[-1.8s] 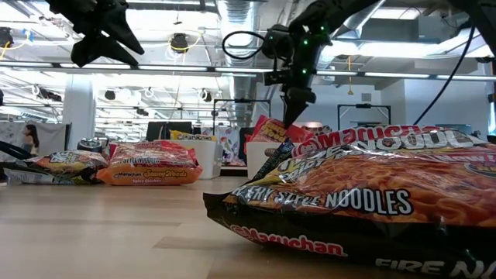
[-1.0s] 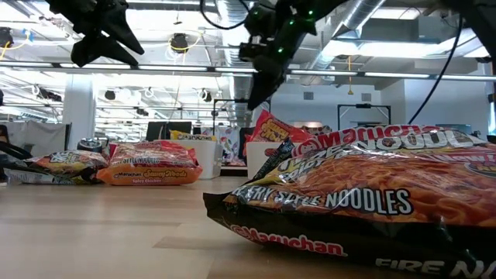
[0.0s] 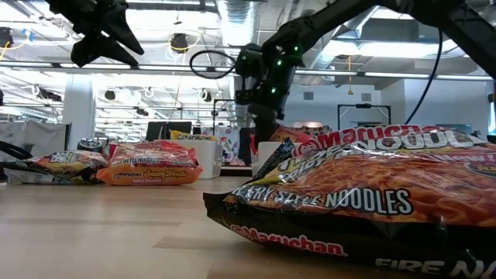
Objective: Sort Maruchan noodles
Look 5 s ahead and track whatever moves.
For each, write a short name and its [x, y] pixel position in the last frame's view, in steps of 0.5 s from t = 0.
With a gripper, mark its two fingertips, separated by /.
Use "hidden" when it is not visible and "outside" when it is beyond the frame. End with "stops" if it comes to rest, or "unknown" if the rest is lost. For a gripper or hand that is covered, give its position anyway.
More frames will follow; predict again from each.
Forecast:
robot's left gripper: [139, 63]/[143, 54] [138, 64]/[143, 55] [138, 64]/[143, 55] [138, 64]/[143, 55] [138, 64]/[143, 55] [138, 64]/[143, 56] [138, 64]/[143, 56] [134, 68]/[138, 60] [125, 77]/[130, 70] [105, 95]/[117, 85] [69, 115]/[84, 109]
robot's right gripper: [257, 151]/[260, 150] [256, 156]/[259, 156] [264, 128]/[267, 129] [292, 137]/[296, 138] [291, 151]/[295, 152] [281, 154]/[285, 154] [275, 148]/[279, 148] [279, 140]/[283, 140] [283, 140]/[287, 140] [285, 139]/[289, 140] [289, 139]/[292, 140]

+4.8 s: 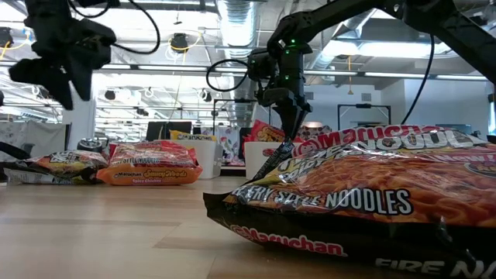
black Fire Noodle packet: [57, 167] [58, 168] [59, 168] [60, 168] [58, 164] [50, 163] [43, 165] [48, 168] [42, 170] [19, 170] [7, 170]
robot's left gripper: [72, 108]/[87, 100] [65, 131]/[80, 129] [65, 150]/[80, 151] [72, 163]/[85, 165] [60, 163]/[60, 164] [65, 129]/[65, 129] [29, 147]/[29, 147] [34, 161]/[34, 161] outside outside outside
robot's right gripper: [289, 139]/[292, 140] [288, 139]/[292, 140] [288, 139]/[291, 140] [286, 139]/[290, 139] [286, 139]/[290, 139] [285, 137]/[288, 139] [284, 136]/[288, 138] [284, 135]/[287, 137] [293, 119]/[299, 125] [306, 83]/[314, 92] outside

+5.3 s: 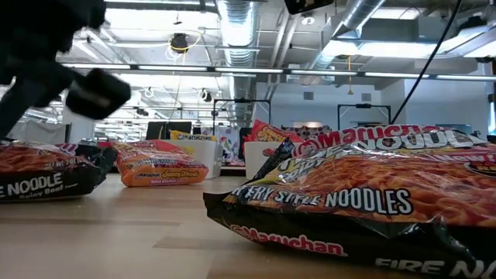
black Fire Noodle packet: [395, 200] [395, 200] [395, 200] [395, 200] [395, 200] [395, 200] [395, 200] [395, 199] [394, 194] [387, 149] [366, 101]
robot's left gripper: outside outside outside outside outside outside outside outside [4, 65]/[4, 65] [33, 71]/[33, 71] [109, 89]/[109, 89]
robot's right gripper: outside outside [361, 3]/[363, 40] outside/[471, 89] outside [427, 68]/[434, 112] [399, 101]/[402, 148] [402, 121]/[402, 173] [406, 143]/[406, 145] [388, 86]/[388, 87] [368, 71]/[368, 71]

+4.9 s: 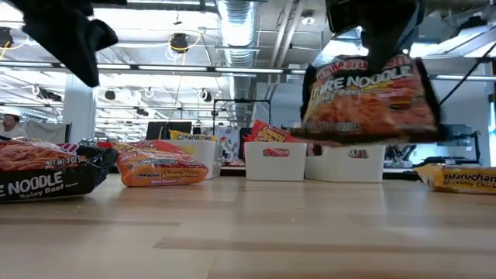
black Fire Noodle packet: [369, 101] [353, 100] [346, 108] [342, 119] [344, 135] [345, 150] stops
robot's left gripper: [98, 85]/[98, 85] [136, 100]/[136, 100] [145, 106]/[145, 106] [146, 108]/[146, 108] [147, 109]/[147, 109] [147, 110]/[147, 110] [147, 110]/[147, 110] [143, 112]/[143, 112] [138, 117]/[143, 115] [125, 108]/[129, 101] [97, 99]/[100, 90]
robot's right gripper: [372, 71]/[372, 72] [358, 83]/[358, 83] [350, 98]/[350, 98] [346, 113]/[346, 113] [351, 133]/[351, 133] [346, 136]/[346, 135] [338, 119]/[340, 118] [329, 105]/[332, 104] [354, 108]/[356, 108] stops

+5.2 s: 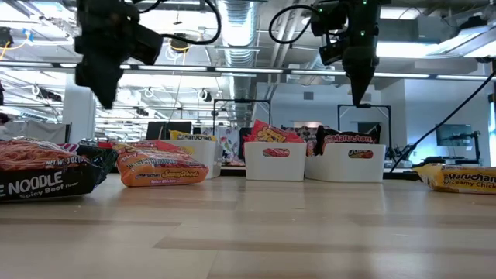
red-orange Saucy Noods packet: [157, 164] [157, 164] [157, 164] [157, 164] [158, 164] [165, 164] [175, 158] [180, 152] stops
robot's left gripper: [111, 107]/[113, 101] [136, 117]/[140, 113] [145, 127]/[149, 122] [140, 140]/[145, 135] [142, 151]/[146, 144] [150, 161]/[153, 156] [171, 138]/[171, 138] [177, 122]/[177, 122] stops
robot's right gripper: [355, 105]/[356, 105] [351, 104]/[352, 105] [349, 104]/[351, 105] [347, 104]/[349, 105] [347, 104]/[349, 105] [347, 104]/[349, 105] [341, 101]/[343, 104] [308, 76]/[302, 83] [289, 60]/[280, 67] [280, 92]/[266, 98] [246, 100]/[235, 104]

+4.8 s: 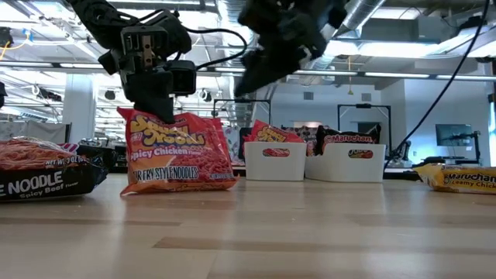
red-orange Saucy Noods packet: [178, 152] [180, 151] [182, 151] [185, 150] [189, 151] [202, 145] [251, 133] [275, 117] [279, 124] [271, 133] [273, 136]
robot's left gripper: [172, 120]/[172, 120] [174, 117]/[174, 117] [178, 116]/[178, 116] [184, 112]/[184, 112] [190, 113]/[190, 113] [200, 103]/[200, 103] [232, 40]/[232, 40] [241, 18]/[241, 18] [240, 32]/[240, 32] [238, 39]/[238, 39] [236, 43]/[236, 43]
robot's right gripper: [253, 92]/[241, 97] [230, 93]/[220, 96] [220, 99]/[211, 102] [210, 110]/[201, 112] [227, 131]/[221, 136] [236, 138]/[236, 138] [277, 119]/[277, 119] [294, 96]/[294, 96] [296, 107]/[296, 107] [282, 118]/[282, 118] [289, 122]/[289, 122]

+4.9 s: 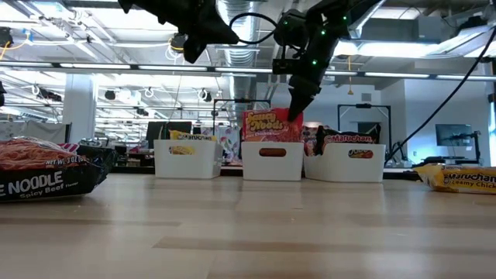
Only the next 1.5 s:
robot's right gripper: [289, 122]/[289, 122] [295, 121]/[297, 120] [282, 97]/[286, 102] [277, 136]/[279, 139]

